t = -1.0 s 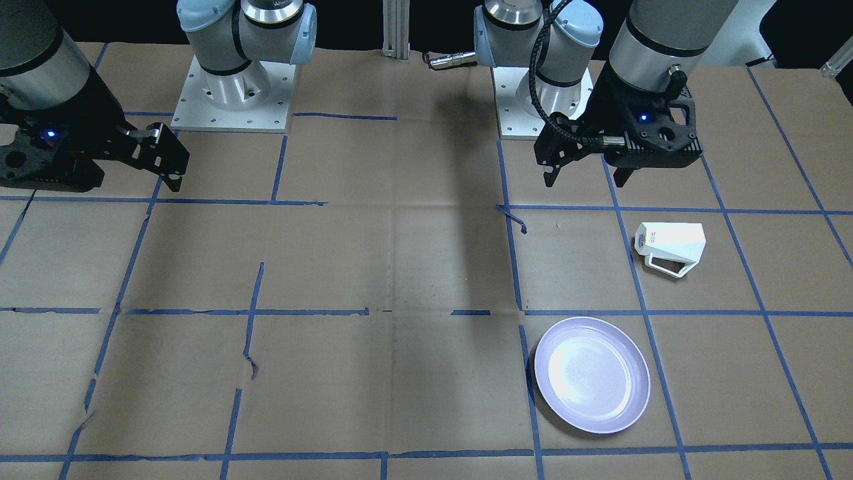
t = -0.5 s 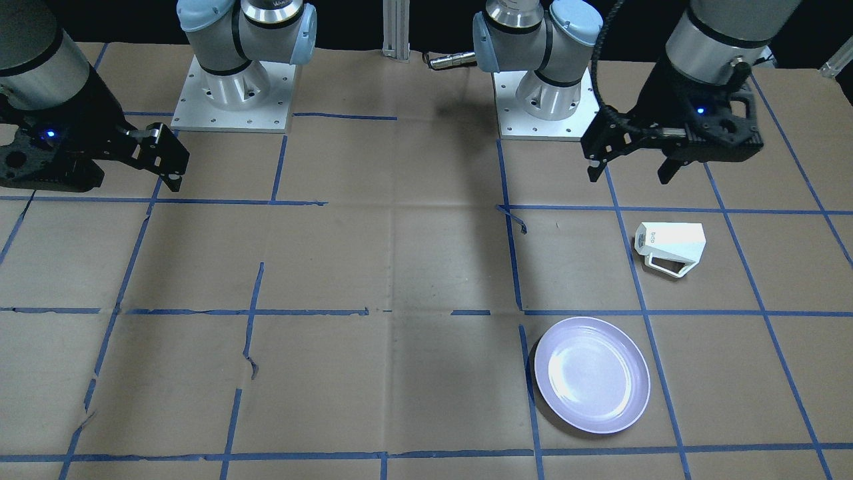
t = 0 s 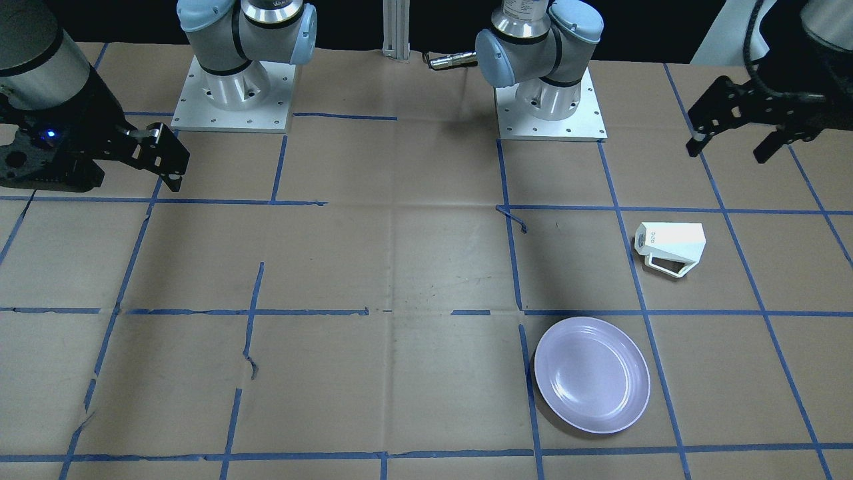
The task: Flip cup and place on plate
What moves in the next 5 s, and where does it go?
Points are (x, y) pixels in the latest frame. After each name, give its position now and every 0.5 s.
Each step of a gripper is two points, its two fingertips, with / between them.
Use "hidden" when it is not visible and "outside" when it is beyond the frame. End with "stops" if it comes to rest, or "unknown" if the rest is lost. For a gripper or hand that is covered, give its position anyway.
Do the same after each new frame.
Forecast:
white angular cup with handle: (670, 245) (670, 245) (670, 245) (670, 245) (670, 245) (670, 245) (670, 245) (673, 249) (678, 257) (683, 265) (662, 295)
robot's left gripper: (754, 159)/(692, 154) (834, 143)/(782, 128) (847, 148)/(810, 129) (814, 186)/(794, 164) (759, 230)/(753, 205) (720, 241)/(720, 214) (699, 241)/(702, 215) (686, 231)/(687, 224) (711, 224)/(711, 222) (706, 233)/(705, 231) (643, 280)/(641, 279)

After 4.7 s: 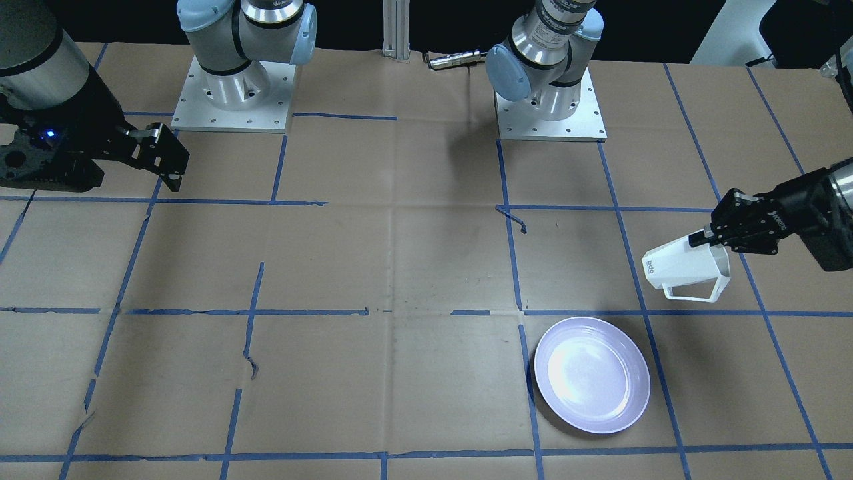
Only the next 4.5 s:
white angular cup with handle: (685, 268) (652, 307) (618, 345) (610, 346) (603, 345) stops
robot's left gripper: (689, 245)/(688, 244) (627, 295)/(625, 294) (600, 324)/(598, 323) (588, 329)/(586, 328) (591, 334)/(576, 328) (620, 324)/(569, 307) (631, 258)/(569, 244) (619, 204)/(553, 199) (619, 195)/(553, 192) (626, 190)/(559, 188)

